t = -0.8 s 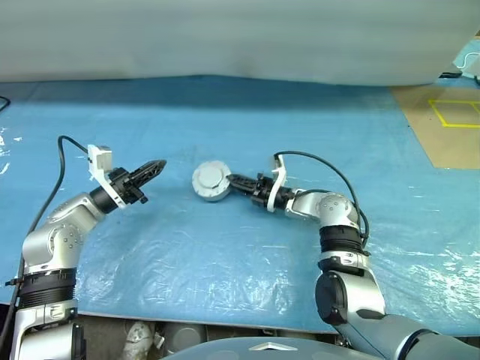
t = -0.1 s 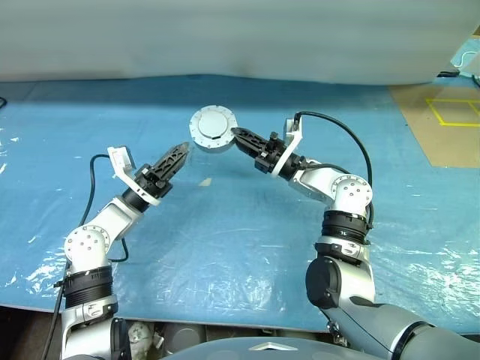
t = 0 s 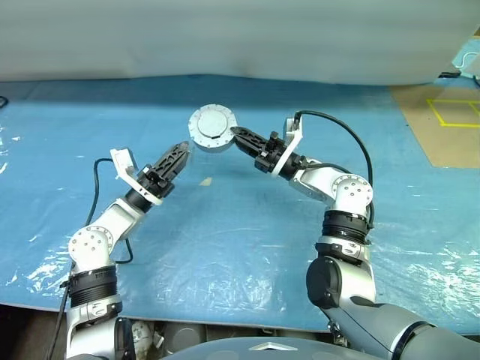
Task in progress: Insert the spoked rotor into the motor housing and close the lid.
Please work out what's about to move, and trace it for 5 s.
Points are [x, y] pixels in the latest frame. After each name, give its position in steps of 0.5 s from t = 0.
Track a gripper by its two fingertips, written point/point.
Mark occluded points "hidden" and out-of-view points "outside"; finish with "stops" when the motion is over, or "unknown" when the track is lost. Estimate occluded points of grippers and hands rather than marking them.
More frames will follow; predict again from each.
round silver motor housing: [212, 128] [210, 128] [207, 128] [204, 123] [200, 119] [146, 116] [121, 137] [141, 149] [158, 150] stops
left gripper: [188, 141]/[187, 150] [202, 126]/[200, 137] [214, 112]/[210, 126] [209, 107]/[206, 121] [204, 102]/[202, 116] [148, 100]/[148, 114] [123, 123]/[123, 136] [144, 136]/[143, 149] [161, 136]/[159, 150] [145, 123]/[138, 140] [121, 85]/[98, 92]
right gripper: [230, 128]/[233, 137] [228, 127]/[230, 137] [225, 128]/[227, 137] [225, 122]/[228, 133] [226, 117]/[229, 129] [231, 117]/[235, 127] [237, 126]/[241, 133] [235, 134]/[239, 140] [231, 137]/[235, 144] [230, 141]/[234, 147] [228, 142]/[233, 149]

